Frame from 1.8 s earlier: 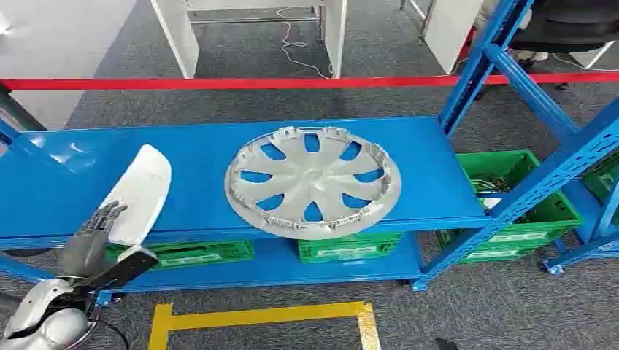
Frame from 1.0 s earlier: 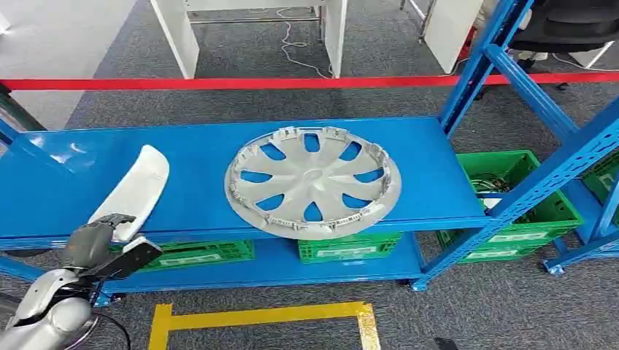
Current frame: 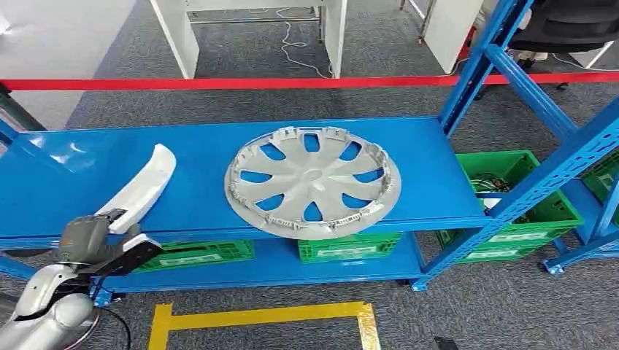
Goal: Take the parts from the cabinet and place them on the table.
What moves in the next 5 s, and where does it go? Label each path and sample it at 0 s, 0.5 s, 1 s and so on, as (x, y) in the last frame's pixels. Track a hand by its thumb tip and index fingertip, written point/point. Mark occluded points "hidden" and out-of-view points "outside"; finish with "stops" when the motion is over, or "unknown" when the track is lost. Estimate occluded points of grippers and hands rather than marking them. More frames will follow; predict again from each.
white curved plastic part: (137, 193) (126, 186) (114, 179) (110, 177) (107, 176) (106, 177) (106, 181) (106, 182) (106, 183) (112, 189) (120, 196)
left robot hand: (133, 226)/(127, 211) (126, 223)/(119, 208) (119, 219)/(111, 205) (115, 218)/(106, 205) (111, 217)/(102, 204) (108, 218)/(100, 205) (108, 220)/(103, 208) (110, 220)/(103, 208) (112, 220)/(103, 209) (117, 226)/(107, 214) (123, 235)/(112, 221)

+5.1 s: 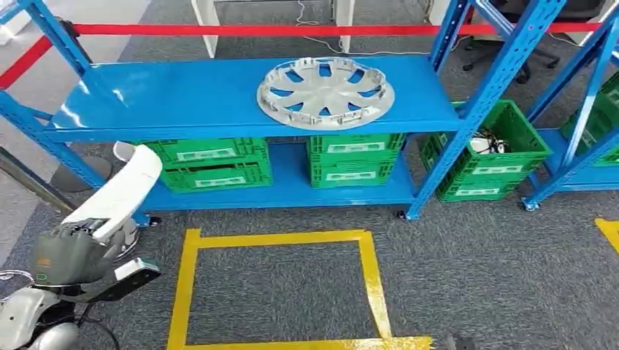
white curved plastic part: (119, 196) (119, 187) (132, 175) (141, 175) (147, 175) (151, 176) (153, 178) (153, 180) (153, 183) (152, 186) (150, 189)
left robot hand: (121, 233)/(108, 220) (122, 222)/(109, 209) (131, 210)/(119, 196) (139, 208)/(127, 194) (144, 208)/(133, 194) (148, 209)/(137, 194) (150, 211)/(140, 196) (150, 213)/(141, 199) (151, 216)/(142, 202) (150, 219)/(142, 205) (149, 222)/(140, 207)

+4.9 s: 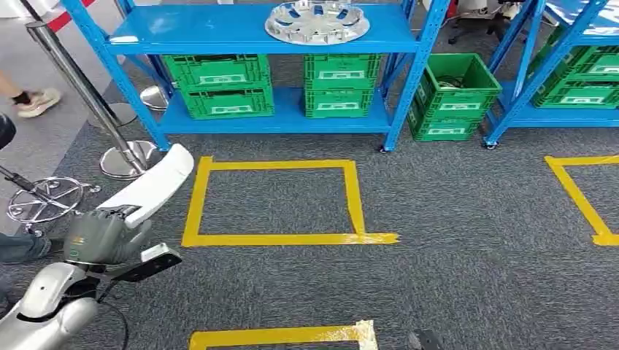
white curved plastic part: (150, 189) (150, 189) (150, 189) (147, 189) (148, 186) (143, 185) (144, 184) (147, 183) (143, 189) (135, 199) (137, 193)
left robot hand: (149, 221)/(140, 207) (149, 222)/(140, 207) (149, 223)/(140, 208) (147, 222)/(138, 208) (148, 219)/(138, 205) (143, 218)/(134, 203) (146, 216)/(136, 202) (148, 216)/(138, 202) (144, 222)/(135, 207) (137, 232)/(128, 217) (139, 226)/(130, 212)
human hand: outside outside outside outside outside outside outside (74, 85)/(77, 98) (153, 62)/(153, 74) (213, 53)/(213, 64) (285, 53)/(282, 65)

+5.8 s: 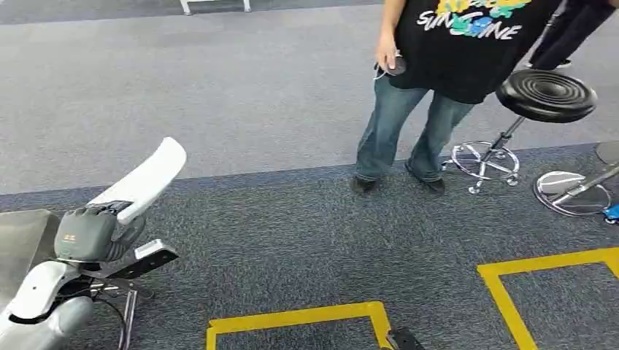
white curved plastic part: (141, 184) (149, 177) (157, 175) (162, 174) stops
left robot hand: (142, 218)/(133, 203) (151, 210)/(141, 196) (157, 207)/(148, 193) (162, 206)/(153, 191) stops
human hand: (399, 53)/(393, 68) (457, 61)/(448, 77) (520, 72)/(507, 88) (586, 95)/(572, 109) (616, 113)/(605, 124) outside outside outside outside outside outside

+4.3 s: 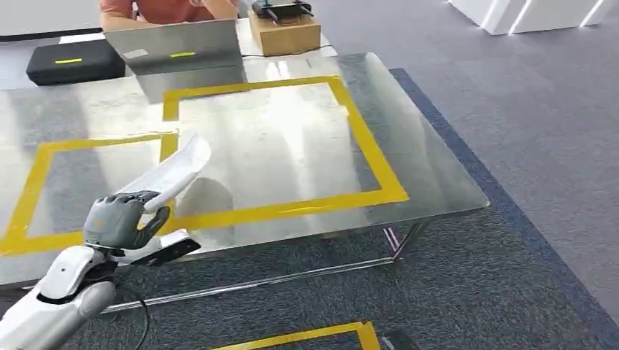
white curved plastic part: (166, 176) (165, 175) (163, 173) (156, 165) (148, 155) (149, 155) (159, 164) (154, 162) (152, 159) (149, 151) (162, 134)
left robot hand: (166, 208)/(160, 193) (164, 207)/(157, 192) (162, 205)/(155, 190) (158, 195)/(153, 180) (154, 184)/(151, 167) (156, 178)/(159, 155) (162, 195)/(149, 147) (150, 194)/(136, 146) (148, 192)/(133, 143) (147, 194)/(133, 146) (145, 198)/(133, 152)
right robot hand: (384, 338)/(397, 347) (385, 338)/(397, 347) (386, 337)/(397, 347) (383, 334)/(395, 346) (380, 332)/(391, 345) (376, 329)/(388, 344) (375, 328)/(387, 343) (374, 328)/(386, 343) (374, 326)/(386, 343) (374, 326)/(386, 343) (376, 330)/(389, 344)

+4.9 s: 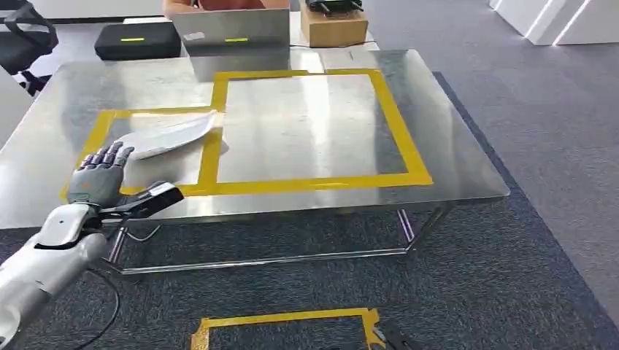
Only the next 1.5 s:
white curved plastic part: (162, 137) (158, 121) (164, 107) (174, 97)
left robot hand: (147, 194)/(133, 148) (139, 212)/(131, 171) (140, 250)/(141, 220) (145, 293)/(157, 273)
right robot hand: (374, 330)/(387, 344) (385, 333)/(397, 346) (402, 335)/(412, 347) (420, 335)/(428, 347)

